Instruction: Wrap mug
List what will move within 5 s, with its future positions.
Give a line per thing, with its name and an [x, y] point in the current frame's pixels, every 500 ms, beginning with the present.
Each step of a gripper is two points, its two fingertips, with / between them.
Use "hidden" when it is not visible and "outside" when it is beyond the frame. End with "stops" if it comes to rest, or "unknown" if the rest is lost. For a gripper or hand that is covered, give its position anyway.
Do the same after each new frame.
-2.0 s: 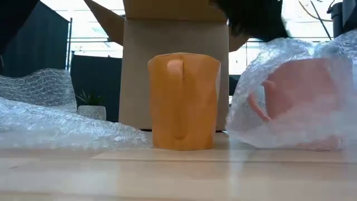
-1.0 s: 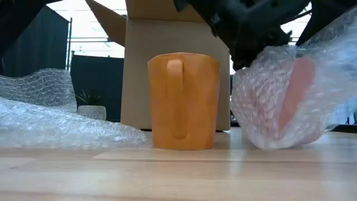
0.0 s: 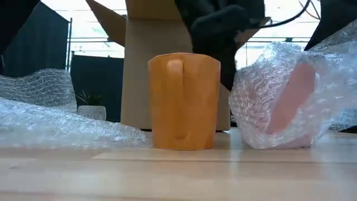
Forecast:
pink mug: [287, 103] [322, 104] [312, 103] [315, 103] [316, 103] [319, 102] [322, 102] [322, 102] [326, 102] [332, 102] [333, 102]
bubble wrap sheet: [298, 92] [314, 92] [301, 101] [298, 102] [298, 103] [300, 103] [301, 103] [301, 103] [303, 103] [307, 104] [308, 104]
left gripper: [233, 94]/[240, 89] [277, 96]/[282, 91] [287, 83]/[292, 78] [291, 70]/[297, 66] [300, 67]/[306, 63] [297, 64]/[303, 59] [308, 49]/[315, 43] [317, 54]/[324, 48] [321, 62]/[327, 56] [323, 64]/[329, 59] [335, 49]/[339, 42]
right gripper: [302, 51]/[308, 55] [286, 52]/[292, 57] [301, 65]/[312, 66] [313, 68]/[329, 68] [314, 68]/[330, 68] [318, 67]/[331, 68] [323, 64]/[333, 66] [326, 63]/[336, 65] [331, 63]/[341, 65] [340, 63]/[350, 64] [340, 63]/[351, 64]

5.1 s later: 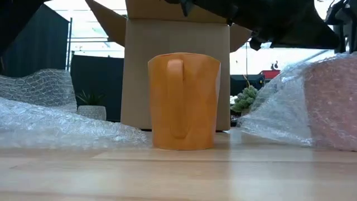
bubble wrap sheet: [308, 104] [308, 103] [312, 99] [316, 95] [319, 91] [320, 88] [321, 85] [322, 84] [322, 84] [325, 88] [325, 91]
left gripper: [335, 49]/[340, 42] [330, 38]/[334, 33] [326, 41]/[331, 35] [323, 44]/[329, 38] [321, 46]/[327, 39] outside outside outside outside outside outside
right gripper: [340, 63]/[351, 64] outside outside outside [344, 22]/[350, 24] outside outside outside outside outside outside

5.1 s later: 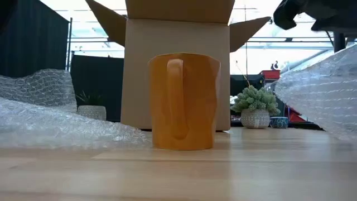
bubble wrap sheet: [325, 91] [328, 114] [333, 119] [334, 120] [334, 120] [332, 117] [330, 113] [332, 112] [334, 121] stops

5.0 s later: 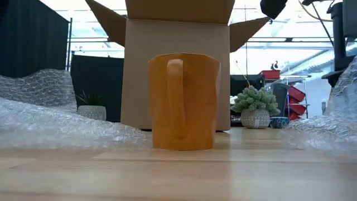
bubble wrap sheet: [334, 121] [334, 120] [332, 95] [331, 95] [332, 104] [332, 104] [329, 109] [328, 111] [326, 99] [324, 99] [324, 101]

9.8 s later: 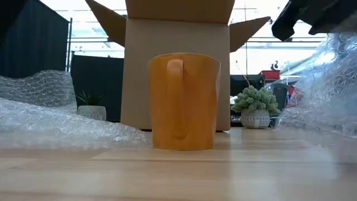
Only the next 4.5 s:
bubble wrap sheet: [326, 97] [326, 97] [326, 97] [326, 97] [326, 97] [326, 97] [327, 97] [328, 98] [331, 101] [332, 104]

